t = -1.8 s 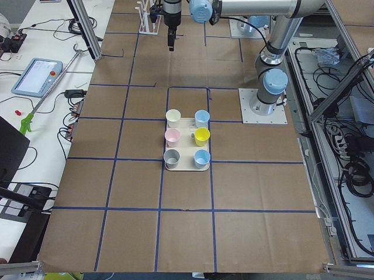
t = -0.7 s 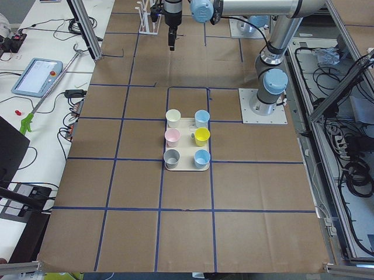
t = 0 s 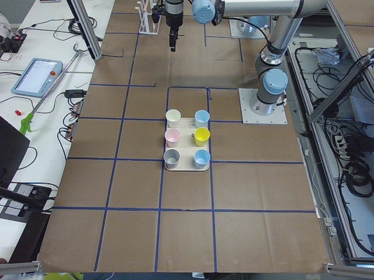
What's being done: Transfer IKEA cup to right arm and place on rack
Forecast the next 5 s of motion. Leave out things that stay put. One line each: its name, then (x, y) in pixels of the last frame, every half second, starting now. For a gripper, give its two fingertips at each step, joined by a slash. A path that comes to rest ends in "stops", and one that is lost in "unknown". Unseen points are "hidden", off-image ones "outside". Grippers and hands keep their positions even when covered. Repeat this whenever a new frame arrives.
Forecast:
cream cup: (173, 118) (173, 118) (173, 118) (173, 118) (173, 118) (173, 118) (173, 118) (172, 118) (171, 119) (165, 109) (157, 96)
robot's left gripper: (173, 52)/(175, 40) (171, 71)/(173, 58) (170, 92)/(173, 78) (173, 103)/(174, 89) (174, 110)/(175, 97) (173, 116)/(174, 103) (172, 119)/(173, 106) (173, 117)/(173, 110) (172, 114)/(172, 114) (169, 105)/(169, 105) (163, 89)/(163, 89)

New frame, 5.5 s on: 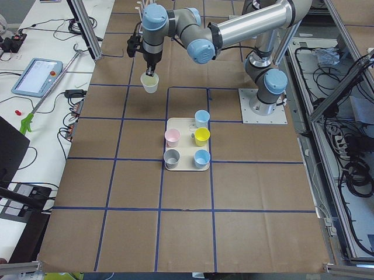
cream cup: (150, 83) (137, 64) (133, 49) (136, 39) (142, 30) (150, 25) (156, 22) stops
robot's left gripper: (151, 76)/(151, 75) (139, 58)/(139, 58) (135, 42)/(136, 42) (141, 33)/(141, 33) (149, 26)/(150, 26) (157, 19)/(157, 19) (162, 21)/(163, 21) stops
robot's right gripper: (170, 0)/(172, 2) outside/(173, 2) outside/(173, 3) outside/(174, 6) outside/(174, 7) (167, 2)/(173, 15) (165, 5)/(172, 18) (161, 6)/(168, 19) (157, 8)/(165, 21) (154, 11)/(162, 24) (151, 14)/(160, 27)

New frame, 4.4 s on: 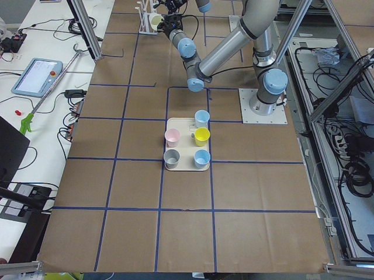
cream cup: (156, 22) (156, 22) (156, 22) (156, 22) (156, 22) (156, 22) (154, 18) (149, 12) (145, 6) hidden hidden
robot's left gripper: (162, 21)/(163, 21) (162, 21)/(163, 21) (162, 21)/(163, 21) (162, 21)/(163, 21) (162, 21)/(163, 21) (162, 21)/(163, 20) (158, 21)/(167, 19) (154, 25)/(168, 20) (146, 36)/(160, 29) (128, 54)/(138, 43) (133, 65)/(137, 53)
robot's right gripper: (155, 10)/(163, 24) (152, 14)/(160, 27) (149, 15)/(157, 28) (148, 17)/(157, 30) (149, 19)/(156, 30) (149, 20)/(155, 29) (149, 20)/(155, 29) (147, 18)/(152, 27) (138, 2)/(143, 12) outside outside

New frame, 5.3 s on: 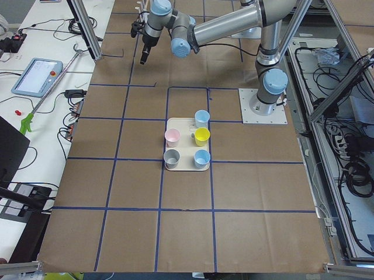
cream cup: hidden hidden (133, 2) (135, 7) (137, 13) stops
robot's left gripper: (142, 64)/(146, 53) (153, 52)/(155, 40) (159, 50)/(161, 38) (166, 71)/(166, 58) (183, 92)/(182, 78) (199, 101)/(198, 87) (207, 105)/(205, 92) (203, 110)/(202, 96) (200, 115)/(200, 101) (201, 120)/(200, 107) (201, 120)/(200, 108)
robot's right gripper: outside outside (128, 1)/outside (131, 5)/(131, 1) (132, 5)/outside outside outside outside outside outside outside

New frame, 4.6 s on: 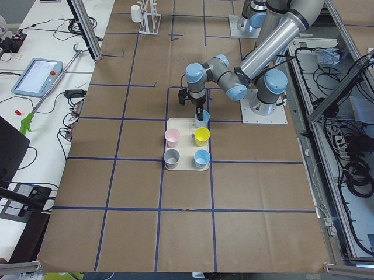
light blue cup: (202, 119) (202, 119) (197, 118) (187, 115) (174, 106) (156, 90) (138, 74) (129, 53) (120, 33) (129, 29) (137, 25)
robot's left gripper: (201, 120)/(201, 107) (200, 119)/(200, 108) (200, 116)/(200, 115) (192, 115)/(192, 115) (179, 100)/(179, 100) (166, 88)/(166, 88) (140, 68)/(140, 68) (127, 46)/(127, 46) (127, 31)/(127, 31) (138, 30)/(138, 30) (148, 21)/(149, 21)

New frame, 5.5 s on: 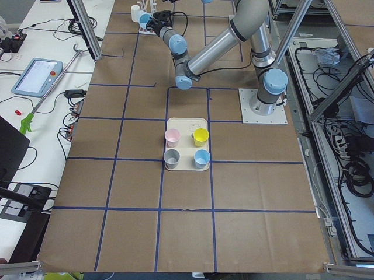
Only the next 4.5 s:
robot's right gripper: outside/(163, 1) outside/(165, 12) (157, 8)/(164, 20) (151, 7)/(159, 20) (144, 9)/(153, 22) (139, 12)/(149, 25) (138, 13)/(147, 26) (138, 14)/(147, 27) (138, 15)/(148, 27) (138, 17)/(145, 26)

